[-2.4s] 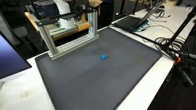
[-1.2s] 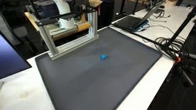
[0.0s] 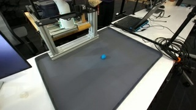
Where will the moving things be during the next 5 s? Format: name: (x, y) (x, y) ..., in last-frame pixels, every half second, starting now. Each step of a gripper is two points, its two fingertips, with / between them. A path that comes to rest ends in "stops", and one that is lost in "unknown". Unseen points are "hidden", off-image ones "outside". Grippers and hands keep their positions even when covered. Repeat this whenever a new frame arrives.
gripper: outside (77, 3)/(88, 2) (79, 6)/(87, 6) (79, 8)/(86, 7) (79, 8)/(85, 7) (80, 8)/(85, 7) (79, 9)/(85, 8) (79, 11)/(85, 10) stops

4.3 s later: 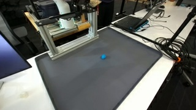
gripper: (77, 11)/(85, 10) (77, 10)/(84, 10) (77, 10)/(84, 9) (77, 10)/(84, 9) (77, 8)/(84, 8) (74, 6)/(85, 5) (76, 6)/(86, 4) (76, 6)/(86, 5) (79, 7)/(85, 7) stops

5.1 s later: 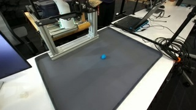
wooden roller with black mount: (83, 17) (83, 17) (84, 14) (88, 13) (95, 15) (102, 18) (103, 24) (104, 28) (105, 35) (105, 42) (105, 45)
gripper: (79, 8)/(84, 7) (79, 8)/(84, 7) (80, 2)/(85, 3) (85, 1)/(90, 1) (93, 3)/(97, 3) (102, 6)/(106, 6) (100, 13)/(106, 12) (101, 15)/(107, 14) (103, 27)/(108, 25) (103, 34)/(109, 32) (103, 37)/(108, 35)

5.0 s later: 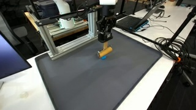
wooden roller with black mount: (105, 45) (104, 47) (103, 47) (105, 42) (107, 42) (106, 45) (106, 47) (106, 48) (105, 48) (103, 49) (102, 47)
gripper: (103, 37)/(108, 35) (102, 40)/(107, 38) (100, 40)/(105, 38) (103, 31)/(108, 29) (105, 34)/(110, 32) (104, 38)/(109, 36) (104, 39)/(108, 36) (104, 40)/(109, 38) (104, 41)/(108, 39) (100, 42)/(105, 40) (99, 41)/(103, 39)

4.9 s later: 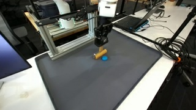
wooden roller with black mount: (101, 48) (104, 43) (104, 45) (105, 48) (105, 50) (106, 51) (107, 52) (107, 52) (106, 51) (105, 50) (104, 50)
gripper: (99, 42)/(104, 39) (102, 35)/(107, 33) (105, 37)/(110, 35) (103, 41)/(108, 39) (103, 42)/(108, 39) (104, 42)/(109, 40) (105, 44)/(110, 41) (104, 44)/(109, 42) (103, 44)/(108, 41) (102, 43)/(107, 40) (101, 42)/(106, 40)

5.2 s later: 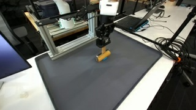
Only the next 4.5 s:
blue dough ball: (104, 58) (104, 58) (105, 59) (107, 60) (107, 60) (106, 59) (104, 57) (92, 49) stops
wooden roller with black mount: (104, 50) (103, 49) (105, 51) (107, 53) (108, 53) (106, 52) (104, 51) (96, 45) (95, 45) (97, 43)
gripper: (101, 42)/(106, 40) (101, 42)/(106, 40) (103, 43)/(108, 41) (106, 46)/(110, 43) (105, 46)/(110, 43) (104, 45)/(109, 42) (102, 43)/(107, 41) (95, 40)/(100, 38) (94, 40)/(99, 38) (96, 38)/(100, 36)

